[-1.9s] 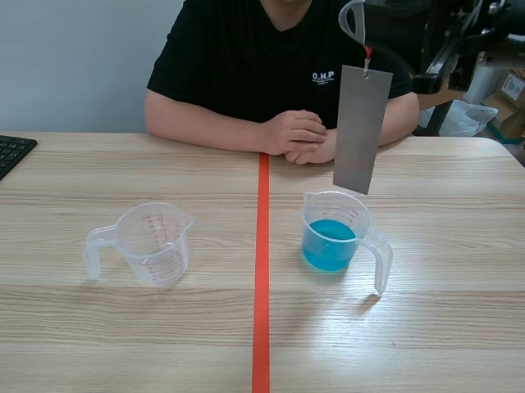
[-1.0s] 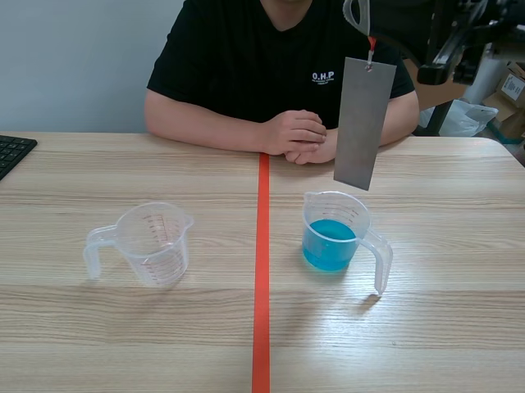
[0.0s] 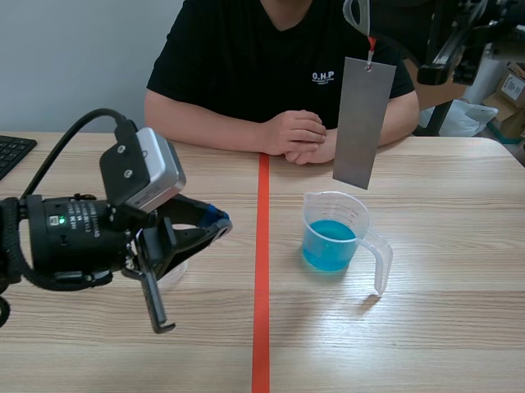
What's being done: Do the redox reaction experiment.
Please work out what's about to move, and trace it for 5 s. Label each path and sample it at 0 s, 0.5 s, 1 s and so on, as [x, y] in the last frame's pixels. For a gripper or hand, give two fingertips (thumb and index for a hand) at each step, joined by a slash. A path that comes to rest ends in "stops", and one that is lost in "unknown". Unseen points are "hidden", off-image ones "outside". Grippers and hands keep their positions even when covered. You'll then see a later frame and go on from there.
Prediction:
robot's left gripper: [223, 218]/[223, 218] [261, 211]/[261, 211] [294, 191]/[294, 191] [298, 179]/[298, 179] [307, 173]/[307, 173] [312, 176]/[312, 176] [312, 176]/[312, 176] [312, 176]/[312, 176] [310, 177]/[310, 177] [219, 224]/[219, 224] [50, 303]/[50, 303]

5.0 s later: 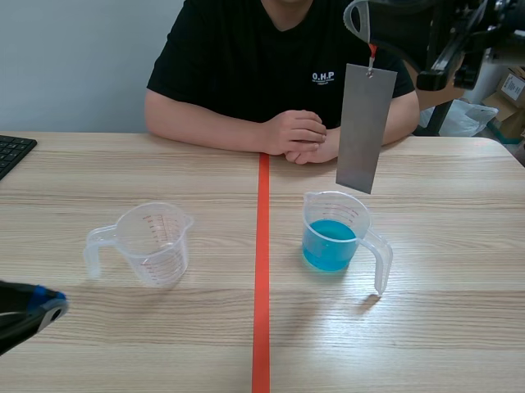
metal strip with red tab: [364, 124] [364, 122] [347, 110] [276, 97] [194, 106] [126, 130] [105, 148] [115, 161] [128, 179] [144, 203] [144, 219]
robot's left gripper: [50, 303]/[50, 303] outside outside outside outside outside outside outside outside outside outside
robot's right gripper: [354, 16]/[355, 15] [354, 16]/[355, 15] outside outside outside [43, 32]/[44, 31] [14, 48]/[16, 47] [34, 68]/[36, 67] [62, 101]/[64, 100] [87, 145]/[88, 143] [87, 168]/[88, 166]

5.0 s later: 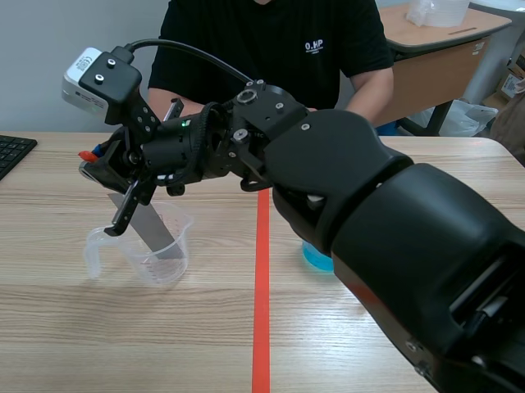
metal strip with red tab: [144, 219] [148, 219] [135, 240] [130, 248] stops
hand on the left: outside outside [308, 117]/[321, 133] outside outside [308, 117]/[321, 133] [310, 115]/[323, 131] [313, 114]/[329, 127] [313, 111]/[328, 124] [261, 124]/[270, 136] [46, 159]/[30, 166]
hand on the right: outside outside [298, 135]/[288, 152] outside outside [300, 136]/[292, 153] [300, 133]/[294, 149] [304, 133]/[297, 151] [303, 131]/[296, 148] [301, 136]/[298, 151] [284, 143]/[295, 149]
robot's left gripper: outside outside outside outside outside outside outside outside/[23, 264] outside/[34, 196] [2, 175]/[53, 227] outside/[48, 219]
robot's right gripper: [87, 168]/[88, 166] [93, 172]/[94, 170] [52, 210]/[84, 145] outside/[36, 106] [160, 144]/[214, 86] [241, 220]/[298, 147] [286, 257]/[356, 163] [313, 259]/[385, 162] [315, 263]/[385, 166] [315, 263]/[385, 166] [318, 272]/[385, 164]

